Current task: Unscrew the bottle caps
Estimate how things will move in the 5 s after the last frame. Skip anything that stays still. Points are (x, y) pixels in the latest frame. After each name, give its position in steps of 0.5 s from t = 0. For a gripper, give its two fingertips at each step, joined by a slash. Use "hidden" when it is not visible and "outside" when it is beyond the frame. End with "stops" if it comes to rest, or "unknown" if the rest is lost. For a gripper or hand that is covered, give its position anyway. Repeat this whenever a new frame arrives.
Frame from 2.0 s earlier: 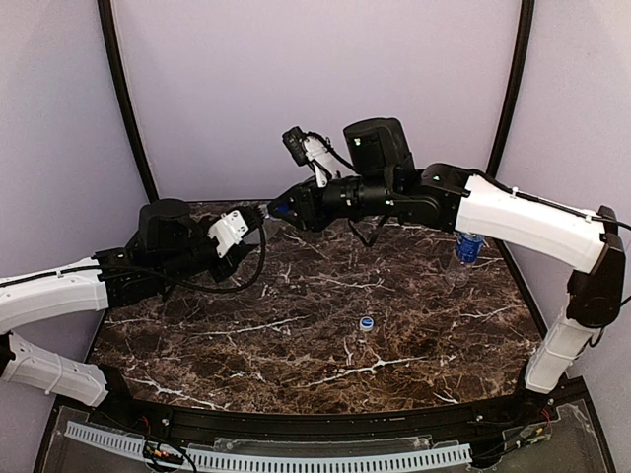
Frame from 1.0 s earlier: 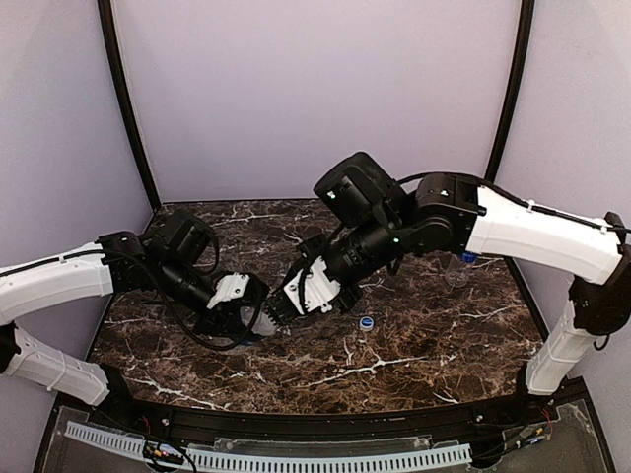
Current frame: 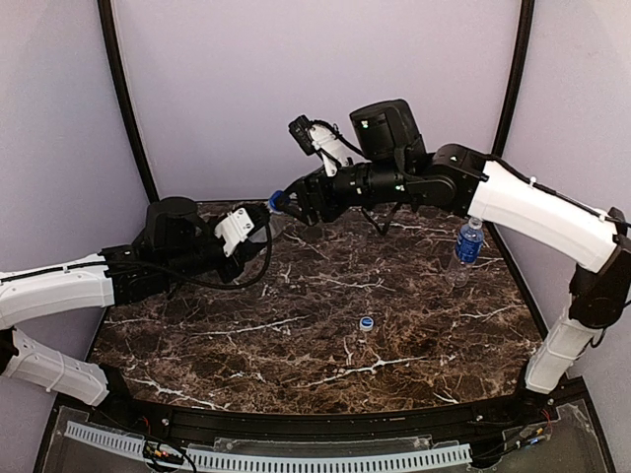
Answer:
Pepsi bottle with blue label: (252, 233) (251, 232) (261, 271) (259, 312) (263, 291) (254, 249) (252, 244) (259, 281) (252, 319) (256, 314) (255, 271)
blue bottle cap: (277, 201) (279, 201) (288, 242) (287, 292) (289, 268) (282, 223) (279, 217) (287, 256) (285, 302) (288, 296) (284, 247)
left gripper: (264, 245)/(248, 224) (264, 245)/(248, 223) (269, 287)/(258, 262) (259, 329)/(262, 303) (266, 307)/(261, 281) (265, 262)/(250, 240) (263, 257)/(248, 235) (266, 296)/(256, 271) (249, 334)/(254, 309) (255, 327)/(256, 303) (264, 283)/(251, 260)
right gripper: (278, 205)/(282, 193) (272, 205)/(271, 196) (284, 251)/(283, 236) (290, 300)/(281, 285) (290, 291)/(286, 231) (281, 208)/(300, 188) (275, 223)/(274, 211) (289, 267)/(284, 248) (308, 313)/(276, 280) (305, 293)/(295, 245) (281, 239)/(293, 211)

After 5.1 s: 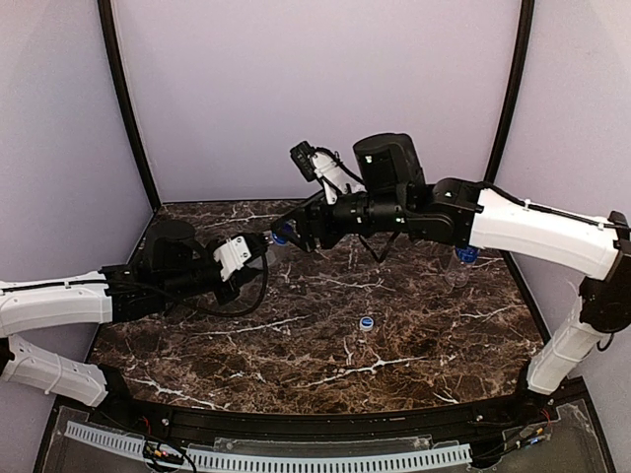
Pepsi bottle with blue label: (251, 259) (249, 257) (250, 264) (253, 334) (248, 332) (247, 273) (246, 252) (250, 257) (258, 275) (260, 279) (262, 281)
blue bottle cap: (281, 235) (281, 232) (282, 238) (287, 314) (303, 306) hidden hidden hidden (318, 329) stops
left gripper: (262, 271)/(247, 248) (261, 269)/(246, 246) (261, 278)/(246, 254) (248, 347)/(255, 323) (242, 344)/(250, 321) (253, 280)/(244, 262) (258, 259)/(243, 241) (260, 265)/(246, 247) (265, 287)/(254, 267) (270, 293)/(256, 266) (271, 305)/(259, 255)
right gripper: (275, 231)/(281, 217) (275, 235)/(272, 227) (277, 245)/(275, 233) (289, 321)/(280, 307) (307, 310)/(294, 295) (319, 291)/(313, 283) (320, 322)/(314, 315) (311, 311)/(304, 292) (285, 235)/(293, 189) (262, 244)/(266, 219) (260, 244)/(267, 224)

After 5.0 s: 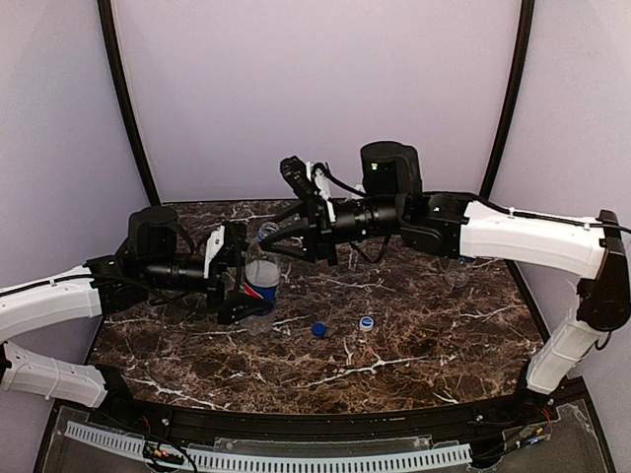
Pepsi bottle with blue label: (262, 281) (344, 247) (433, 219) (429, 216) stops
clear unlabeled bottle: (356, 223) (356, 223) (356, 223) (356, 223) (356, 223) (356, 223) (356, 223) (355, 223) (350, 222) (299, 228) (250, 248)
white sport bottle cap: (358, 191) (358, 191) (358, 191) (358, 191) (358, 191) (358, 191) (358, 191) (356, 191) (351, 191) (304, 192) (259, 206)
left gripper: (271, 305)/(259, 254) (273, 292)/(261, 245) (272, 287)/(257, 241) (272, 287)/(257, 240) (272, 287)/(257, 240) (270, 285)/(253, 241) (257, 279)/(231, 243) (223, 274)/(192, 247) (225, 277)/(194, 248) (238, 274)/(213, 246) (250, 274)/(230, 243)
right gripper: (260, 244)/(267, 225) (342, 215)/(343, 206) (435, 191)/(433, 183) (433, 185)/(430, 178) (431, 187)/(426, 177) (416, 178)/(406, 164) (377, 169)/(362, 154) (356, 193)/(349, 185) (350, 195)/(343, 189) (300, 192)/(296, 186) (252, 205)/(251, 198)

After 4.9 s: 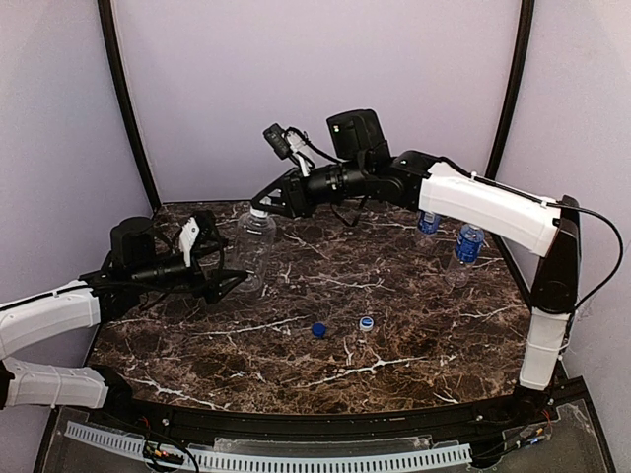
clear unlabeled bottle: (253, 250) (241, 242) (235, 233) (240, 246) (249, 280) (251, 303) (248, 273) (246, 262) (246, 263) (246, 318) (250, 313)
white sport bottle cap: (261, 207) (251, 202) (251, 195) (264, 216) (275, 248) (278, 277) (274, 248) (271, 236) (271, 236) (273, 296) (278, 294)
left gripper: (248, 275)/(228, 242) (253, 269)/(235, 244) (247, 255)/(227, 234) (247, 267)/(232, 244) (257, 307)/(242, 278) (255, 329)/(248, 299) (256, 296)/(241, 270) (255, 282)/(238, 259) (253, 284)/(238, 259) (248, 339)/(242, 312) (251, 337)/(244, 307)
right gripper: (254, 206)/(253, 199) (245, 201)/(244, 194) (246, 206)/(250, 196) (256, 223)/(256, 212) (272, 262)/(270, 244) (279, 289)/(269, 273) (269, 242)/(277, 213) (265, 235)/(269, 220) (265, 240)/(265, 231) (273, 302)/(267, 289) (283, 308)/(278, 264)

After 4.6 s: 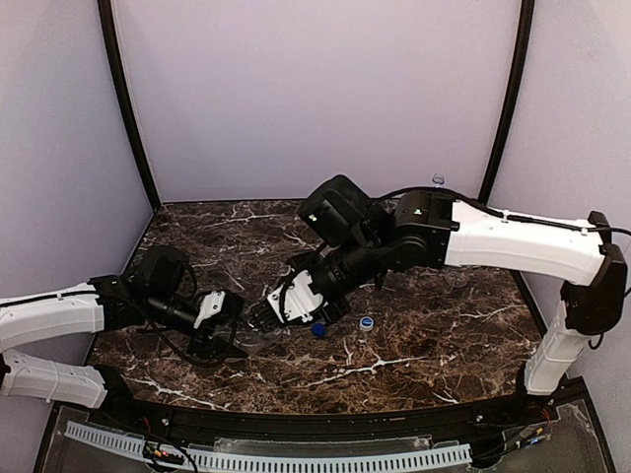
clear unlabeled bottle: (246, 333) (251, 305) (249, 281) (243, 266) (243, 296) (245, 333) (248, 314) (249, 278) (245, 265) (248, 269) (253, 275)
white sport bottle cap: (274, 312) (280, 286) (275, 257) (269, 239) hidden hidden (302, 290) (329, 286) (340, 323) stops
left gripper: (246, 355)/(244, 326) (253, 330)/(244, 300) (254, 303)/(240, 277) (251, 284)/(235, 262) (249, 315)/(239, 290) (247, 352)/(244, 326) (250, 335)/(243, 308) (254, 301)/(240, 274) (254, 288)/(236, 261) (258, 293)/(239, 265) (262, 301)/(245, 273)
right gripper: (275, 319)/(267, 305) (286, 304)/(283, 248) (276, 266)/(282, 224) (264, 245)/(265, 233) (270, 279)/(266, 267) (283, 318)/(274, 304) (303, 298)/(295, 284) (328, 294)/(325, 284) (342, 328)/(332, 319) (326, 303)/(316, 283) (277, 242)/(281, 201)

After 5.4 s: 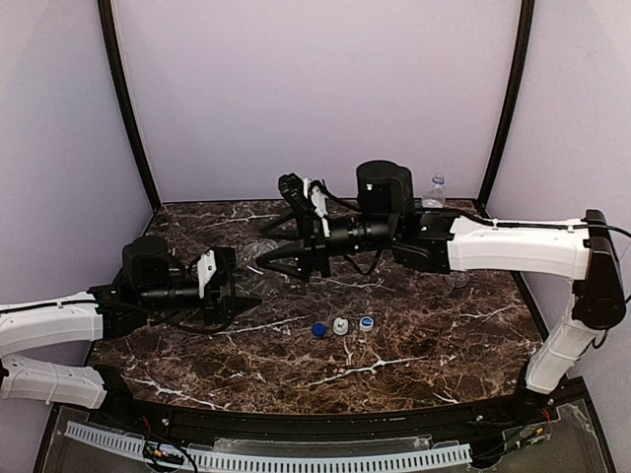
clear unlabeled bottle: (252, 274) (254, 273) (346, 246) (408, 256) (414, 257) (423, 236) (422, 233) (412, 246) (411, 250) (413, 251) (412, 256)
left gripper: (262, 301)/(245, 272) (262, 305)/(243, 262) (261, 294)/(241, 251) (260, 296)/(241, 253) stops
right gripper: (256, 261)/(259, 231) (256, 253)/(260, 239) (345, 220)/(345, 212) (404, 231)/(401, 224) (406, 237)/(399, 227) (412, 213)/(403, 204) (409, 214)/(400, 205) (400, 229)/(391, 220) (400, 231)/(390, 221) (400, 232)/(390, 221) (404, 233)/(396, 225)

